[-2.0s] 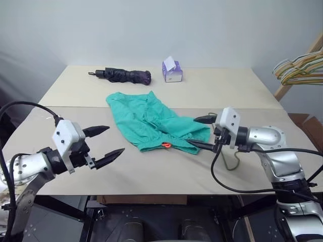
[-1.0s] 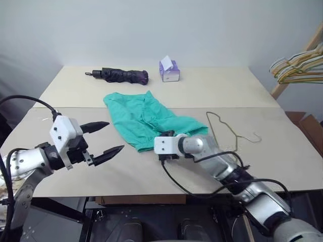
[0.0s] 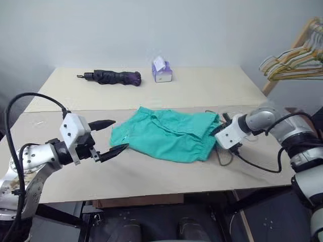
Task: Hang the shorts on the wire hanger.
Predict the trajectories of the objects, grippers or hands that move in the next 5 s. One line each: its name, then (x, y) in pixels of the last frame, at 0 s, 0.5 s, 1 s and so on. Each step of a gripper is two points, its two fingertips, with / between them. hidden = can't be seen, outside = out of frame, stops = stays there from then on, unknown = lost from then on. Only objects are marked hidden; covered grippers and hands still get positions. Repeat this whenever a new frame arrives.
teal shorts: (167, 135) (169, 136) (170, 136) (171, 136) (173, 134) (171, 138) (161, 151) (151, 50) (151, 91) (149, 126) (144, 150)
olive green wire hanger: (225, 136) (225, 136) (225, 137) (226, 137) (225, 137) (221, 136) (217, 136) (222, 135) (216, 134) (212, 134) (215, 135)
left gripper: (116, 122)/(129, 144) (120, 123)/(132, 145) (121, 124)/(133, 146) (123, 128)/(131, 149) (129, 135)/(132, 149) (130, 143)/(131, 147) (113, 159)/(114, 161) (98, 38)/(96, 42) (108, 98)/(107, 101) (111, 153)/(111, 155) (103, 192)/(103, 194)
right gripper: (210, 133)/(210, 135) (205, 141)/(202, 162) (201, 148)/(199, 161) (201, 150)/(201, 154) (205, 147)/(205, 150) (207, 145)/(208, 148) (212, 144)/(213, 148) (192, 40)/(192, 43) (193, 94)/(193, 97) (192, 136)/(193, 140) (193, 168)/(195, 172)

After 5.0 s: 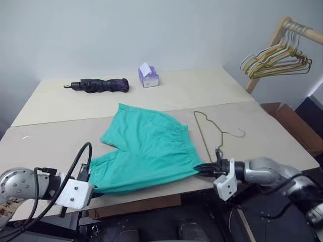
teal shorts: (144, 150) (143, 162) (141, 163) (141, 163) (143, 162) (136, 167) (129, 171) (127, 172) (127, 172) (137, 165) (137, 165)
olive green wire hanger: (215, 135) (217, 136) (216, 135) (216, 135) (227, 134) (209, 118) (190, 102) (185, 96) (178, 106) (178, 115) (183, 116)
left gripper: (103, 192)/(103, 194) (100, 162)/(95, 190) (128, 127)/(131, 151) (133, 125)/(137, 150) (141, 119)/(144, 143) (149, 120)/(151, 139) (156, 121)/(159, 134) (158, 125)/(158, 127) (146, 126)/(147, 129) (144, 129)/(144, 132) (148, 130)/(148, 133)
right gripper: (193, 168)/(195, 172) (211, 161)/(214, 186) (233, 140)/(225, 154) (220, 148)/(217, 151) (235, 149)/(234, 152) (226, 125)/(226, 128) (218, 101)/(218, 104) (215, 95)/(215, 98) (216, 106)/(212, 133) (212, 115)/(211, 137) (206, 128)/(205, 133)

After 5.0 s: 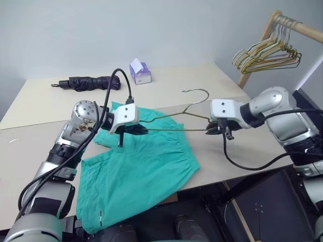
teal shorts: (137, 165) (138, 164) (137, 165) (140, 163) (142, 162) (141, 162) (137, 163) (132, 164) (127, 169) (124, 168) (122, 167)
olive green wire hanger: (183, 116) (196, 117) (232, 141) (224, 144) (214, 142) (204, 136) (191, 127) (178, 119) (175, 118) (173, 102) (169, 97)
left gripper: (148, 130)/(148, 133) (146, 121)/(145, 135) (139, 112)/(141, 138) (138, 117)/(141, 143) (137, 118)/(140, 144) (136, 117)/(139, 142) (142, 113)/(141, 137) (148, 110)/(143, 132) (145, 122)/(145, 124) (144, 118)/(144, 120) (141, 116)/(141, 118)
right gripper: (206, 128)/(205, 133) (217, 142)/(217, 144) (240, 175)/(241, 178) (232, 176)/(233, 178) (226, 173)/(226, 175) (216, 164)/(217, 166) (210, 149)/(210, 152) (204, 134)/(204, 137) (202, 135)/(201, 138) (233, 133)/(224, 148) (182, 146)/(171, 151)

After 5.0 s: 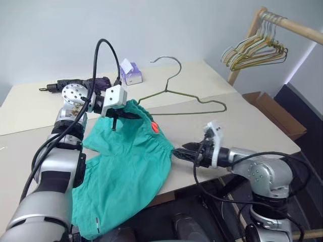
teal shorts: (122, 167) (122, 167) (133, 166) (140, 164) (142, 163) (141, 163) (139, 162) (138, 162) (139, 162) (139, 161) (142, 161)
olive green wire hanger: (169, 97) (169, 96) (157, 110) (148, 116) (144, 116) (157, 111) (170, 106) (172, 104) (169, 103) (163, 101) (150, 108)
left gripper: (141, 116)/(141, 118) (142, 116)/(142, 118) (131, 124)/(131, 126) (122, 128)/(122, 130) (118, 127)/(118, 129) (130, 123)/(130, 125) (141, 119)/(141, 121) (143, 117)/(143, 119) (139, 117)/(139, 119) (134, 116)/(134, 118) (124, 120)/(124, 123)
right gripper: (182, 146)/(171, 151) (162, 153)/(161, 156) (178, 144)/(179, 147) (186, 138)/(187, 140) (185, 137)/(185, 139) (178, 142)/(176, 145) (172, 147)/(167, 151) (174, 138)/(174, 141) (171, 138)/(171, 140) (180, 138)/(180, 140) (182, 129)/(183, 131)

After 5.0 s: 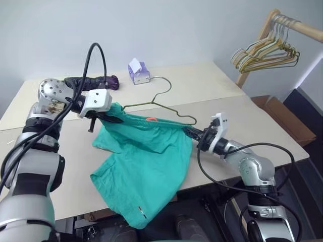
teal shorts: (142, 161) (143, 161) (143, 161) (143, 163) (144, 162) (131, 164) (131, 165) (132, 166) (131, 167) (131, 165) (131, 164)
olive green wire hanger: (150, 108) (144, 112) (145, 115) (147, 120) (153, 121) (136, 111) (143, 115) (158, 116) (165, 114) stops
left gripper: (124, 120)/(124, 123) (118, 123)/(118, 125) (117, 123)/(117, 125) (118, 130)/(118, 132) (123, 131)/(123, 133) (108, 127)/(108, 129) (114, 128)/(114, 130) (128, 128)/(128, 130) (134, 123)/(134, 128) (135, 110)/(134, 128) (135, 101)/(131, 122)
right gripper: (182, 129)/(183, 131) (181, 130)/(182, 132) (182, 131)/(183, 133) (183, 137)/(184, 140) (189, 141)/(190, 144) (229, 144)/(220, 147) (223, 119)/(211, 130) (200, 105)/(191, 121) (192, 120)/(188, 129) (190, 125)/(188, 130) (188, 129)/(187, 132)

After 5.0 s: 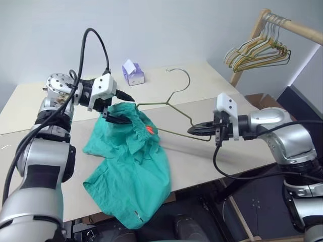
olive green wire hanger: (166, 112) (166, 113) (168, 112) (169, 116) (163, 121) (166, 114) (166, 113) (165, 113) (165, 113) (165, 111) (165, 108)
left gripper: (135, 101)/(131, 122) (119, 103)/(116, 124) (114, 108)/(115, 124) (113, 109)/(113, 112) (117, 107)/(116, 111) (114, 110)/(113, 113) (121, 107)/(119, 118) (130, 104)/(126, 120) (138, 104)/(132, 126) (136, 112)/(134, 120) (135, 115)/(135, 117)
right gripper: (188, 129)/(187, 132) (188, 131)/(187, 134) (189, 131)/(188, 133) (193, 133)/(192, 136) (185, 137)/(184, 139) (188, 132)/(187, 134) (188, 131)/(187, 134) (188, 132)/(187, 134) (187, 132)/(186, 135) (188, 128)/(187, 131) (188, 126)/(187, 129)

